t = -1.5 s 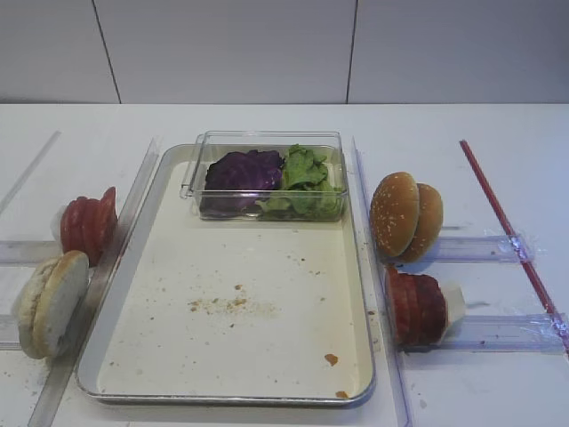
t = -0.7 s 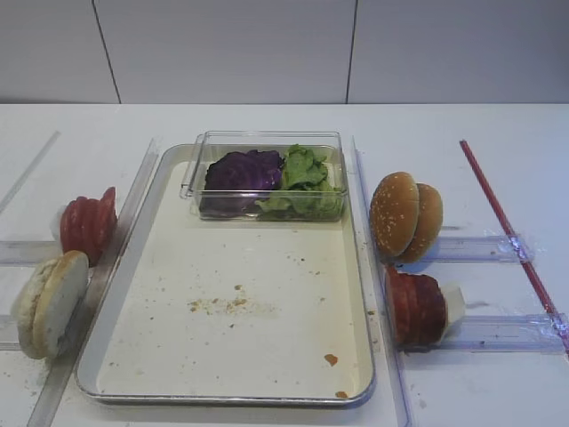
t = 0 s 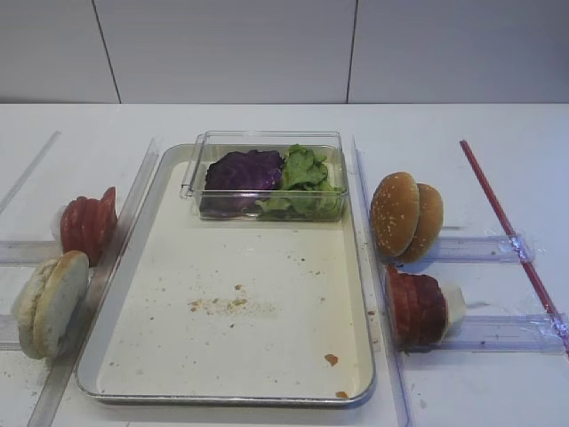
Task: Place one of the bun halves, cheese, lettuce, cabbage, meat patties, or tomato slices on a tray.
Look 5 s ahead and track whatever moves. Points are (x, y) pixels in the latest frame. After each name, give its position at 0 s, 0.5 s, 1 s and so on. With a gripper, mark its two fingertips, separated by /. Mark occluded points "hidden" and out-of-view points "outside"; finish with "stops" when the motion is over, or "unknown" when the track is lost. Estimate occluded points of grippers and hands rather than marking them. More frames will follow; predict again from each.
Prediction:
robot's left gripper: outside outside outside outside (29, 209)/(90, 210) (55, 243)/(113, 245) (52, 257)/(108, 260) (59, 269)/(115, 273) (68, 281)/(111, 285) (63, 279)/(101, 282) (67, 277)/(89, 280)

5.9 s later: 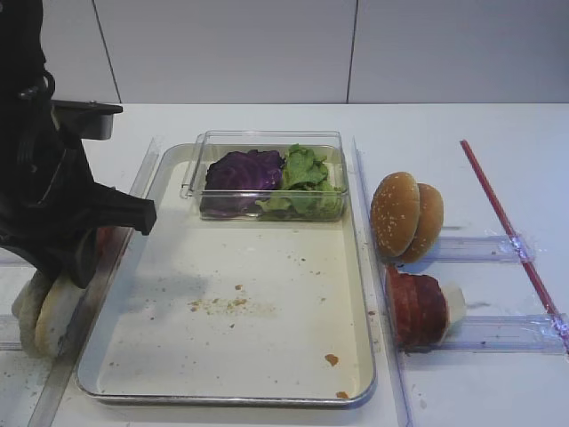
pale bottom bun half: (61, 305) (68, 298) (75, 290) (139, 289) (199, 292) (240, 301) (251, 292) (250, 290) (255, 299) (259, 304) (259, 304)
robot's left gripper: (67, 277)/(83, 278) (64, 268)/(79, 268) (69, 260)/(84, 261) (120, 250)/(133, 248) (197, 263)/(207, 261) (228, 277)/(237, 275) (240, 265)/(248, 263) (236, 267)/(244, 265) (212, 264)/(237, 259) (186, 222)/(215, 219) (149, 185)/(181, 185)

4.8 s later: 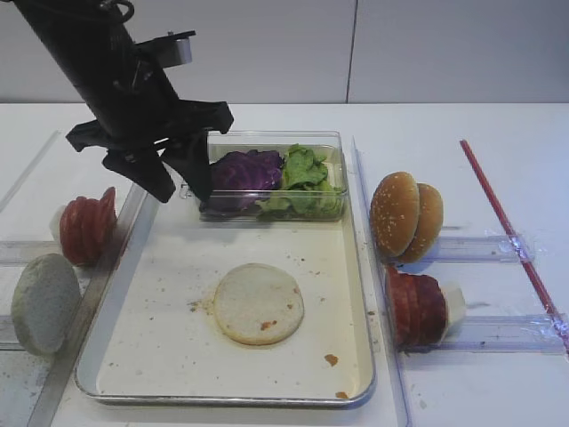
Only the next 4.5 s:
robot's left gripper: (174, 196)/(204, 194) (122, 162)/(154, 163) (9, 153)/(45, 150) outside outside outside stops

